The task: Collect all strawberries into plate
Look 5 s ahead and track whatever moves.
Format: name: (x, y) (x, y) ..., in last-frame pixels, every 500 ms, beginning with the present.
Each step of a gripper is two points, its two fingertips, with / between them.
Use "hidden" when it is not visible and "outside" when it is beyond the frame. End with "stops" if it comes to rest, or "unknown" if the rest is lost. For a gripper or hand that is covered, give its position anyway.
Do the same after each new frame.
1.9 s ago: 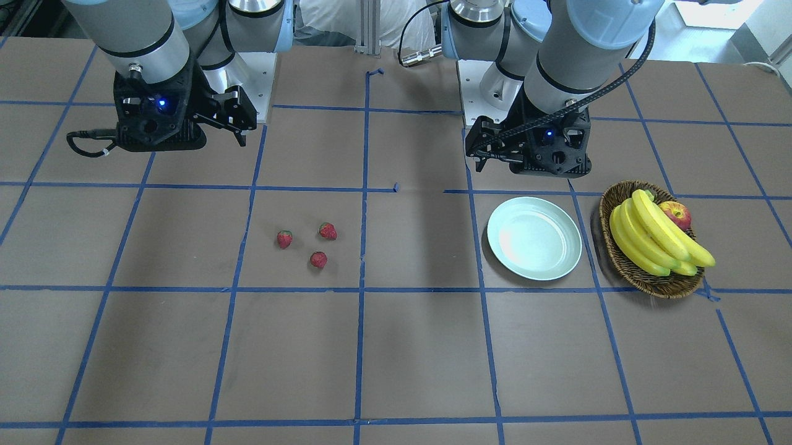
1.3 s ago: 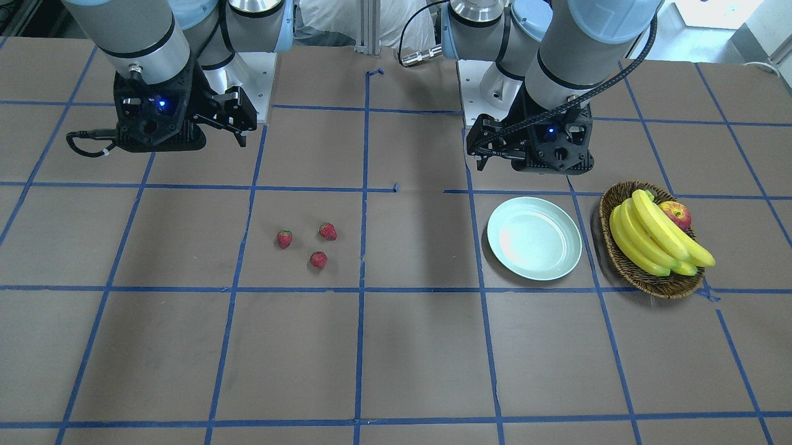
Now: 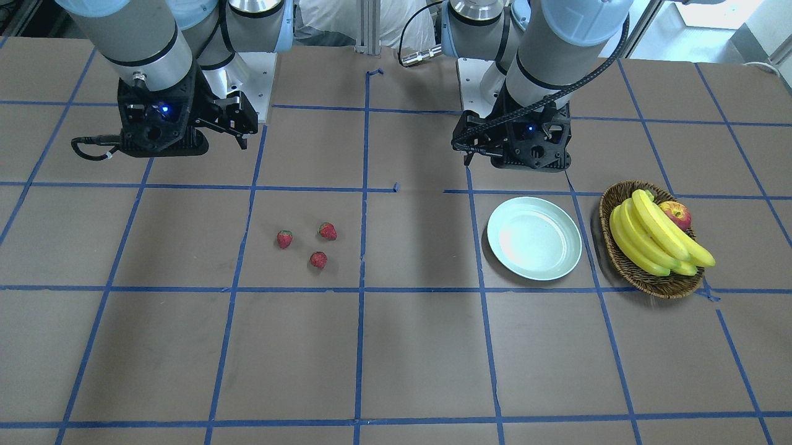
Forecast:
robot's left gripper: (523, 165)/(468, 161) (526, 166)/(471, 163) (528, 169)/(474, 165) (526, 169)/(472, 166) (525, 173)/(473, 170) (526, 182)/(473, 180) stops
robot's right gripper: (245, 149)/(184, 152) (257, 187)/(202, 191) (283, 215)/(236, 220) (294, 228)/(251, 232) (294, 228)/(251, 231) (293, 229)/(251, 230) (298, 228)/(256, 229) (292, 231)/(265, 233) (277, 238)/(277, 238) (276, 236)/(274, 236) (286, 232)/(253, 241)

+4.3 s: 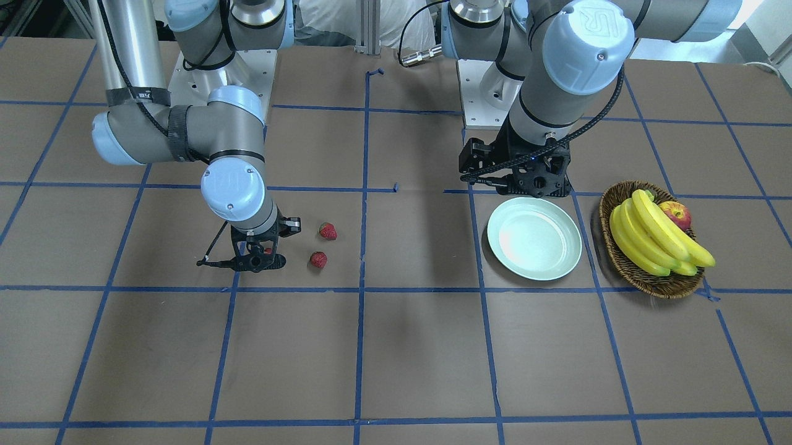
red strawberry: hidden hidden hidden hidden (272, 257) hidden hidden hidden hidden (391, 235) (386, 230)
robot's left gripper: (525, 183)/(473, 180) (526, 183)/(474, 181) (526, 183)/(474, 181) (525, 183)/(473, 181) (525, 184)/(473, 182) (525, 185)/(473, 183) (528, 185)/(476, 183) (571, 186)/(517, 189) (599, 194)/(547, 198) stops
robot's right gripper: (275, 238)/(274, 238) (284, 232)/(265, 234) (287, 231)/(247, 252) (287, 242)/(252, 268) (287, 246)/(256, 271) (281, 250)/(262, 266) (273, 253)/(261, 262) (279, 247)/(264, 254) (352, 230)/(336, 236) (396, 237)/(381, 243) (406, 240)/(393, 245)

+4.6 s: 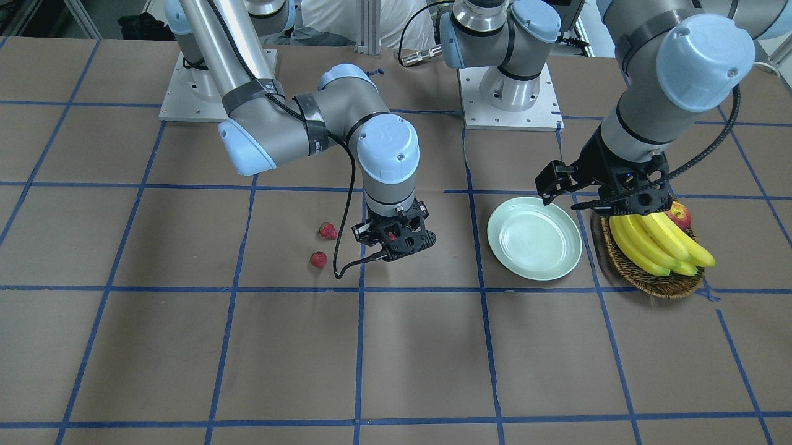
red strawberry: (391, 235) (385, 229) (378, 224) (375, 220) stops
robot's left gripper: (597, 195)/(546, 200) (596, 196)/(545, 200) (593, 196)/(542, 200) (589, 195)/(539, 200) (588, 196)/(538, 200) (581, 195)/(531, 199) (573, 195)/(523, 197) stops
robot's right gripper: (399, 239)/(384, 244) (406, 240)/(393, 245) (417, 235)/(381, 249) (402, 233)/(360, 246) (351, 239)/(304, 247) (325, 252)/(279, 259) (327, 259)/(283, 264) (335, 257)/(292, 260) (334, 257)/(302, 259) (326, 259)/(310, 260) (337, 265)/(321, 266)

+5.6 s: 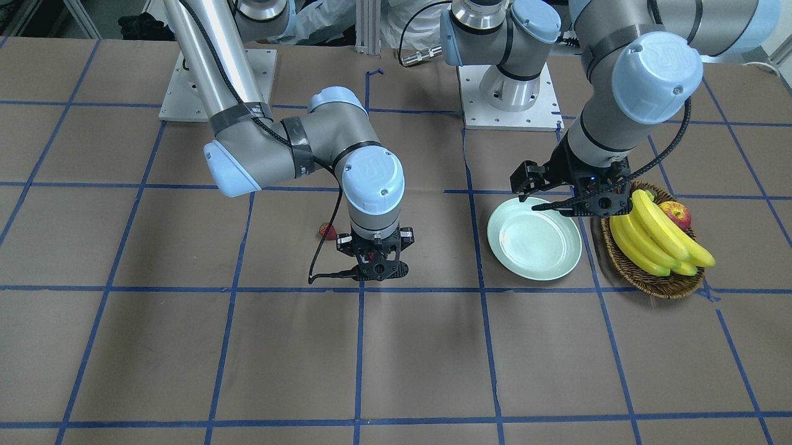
robot's left gripper: (572, 194)/(522, 197) (570, 194)/(521, 197) (569, 194)/(520, 198) (565, 194)/(516, 197) (555, 194)/(505, 197) (550, 193)/(500, 196) stops
robot's right gripper: (385, 255)/(369, 257) (399, 254)/(384, 256) (414, 247)/(376, 252) (388, 224)/(344, 231) (344, 211)/(303, 224) (338, 214)/(301, 231) (342, 223)/(306, 240) (337, 222)/(309, 234) (333, 225)/(314, 234) stops

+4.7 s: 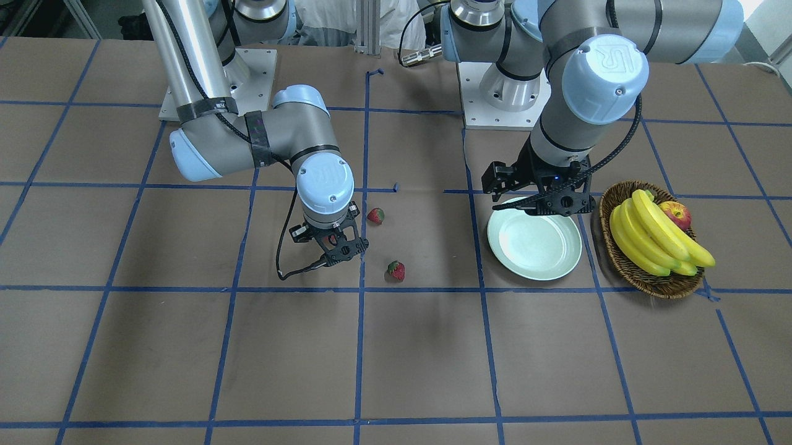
red strawberry: hidden hidden (345, 246) (370, 244) (395, 241) (402, 242) stops
robot's left gripper: (545, 194)/(496, 197) (545, 193)/(496, 197) (545, 194)/(496, 197) (557, 196)/(506, 199) (562, 197)/(512, 201) (561, 198)/(511, 201) (560, 198)/(511, 201) (563, 200)/(512, 204) (557, 196)/(504, 199) (516, 191)/(464, 194) (499, 192)/(448, 195)
robot's right gripper: (332, 230)/(317, 237) (334, 237)/(320, 243) (356, 246)/(340, 250) (393, 238)/(378, 242) (403, 238)/(389, 242) (408, 236)/(394, 240) (421, 231)/(385, 241) (397, 213)/(351, 222) (293, 194)/(237, 201) (211, 183)/(146, 183) (232, 162)/(169, 162)

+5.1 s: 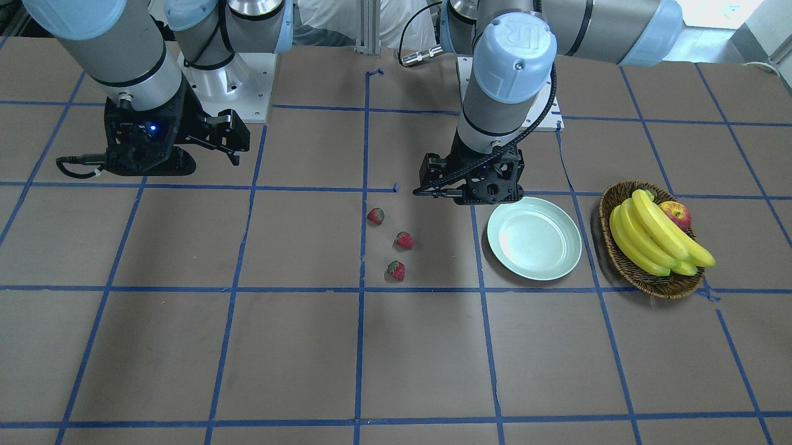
red strawberry: (396, 271) (396, 271) (396, 271) (396, 271) (396, 271) (396, 271) (396, 273) (424, 269) (470, 261) (500, 256) (528, 251)
robot's left gripper: (489, 191)/(439, 194) (469, 204)/(419, 205) (449, 242)/(402, 246) (434, 264)/(392, 276) (420, 266)/(380, 281) (410, 265)/(374, 279) (400, 271)/(384, 277) (404, 269)/(389, 273) (463, 256)/(446, 258) (527, 250)/(511, 249) (553, 240)/(537, 238)
robot's right gripper: (235, 161)/(173, 162) (237, 166)/(175, 167) (241, 172)/(181, 172) (243, 177)/(186, 178) (244, 181)/(188, 182) (245, 184)/(189, 185) (245, 184)/(189, 185) (244, 185)/(188, 186) (240, 187)/(184, 187) stops

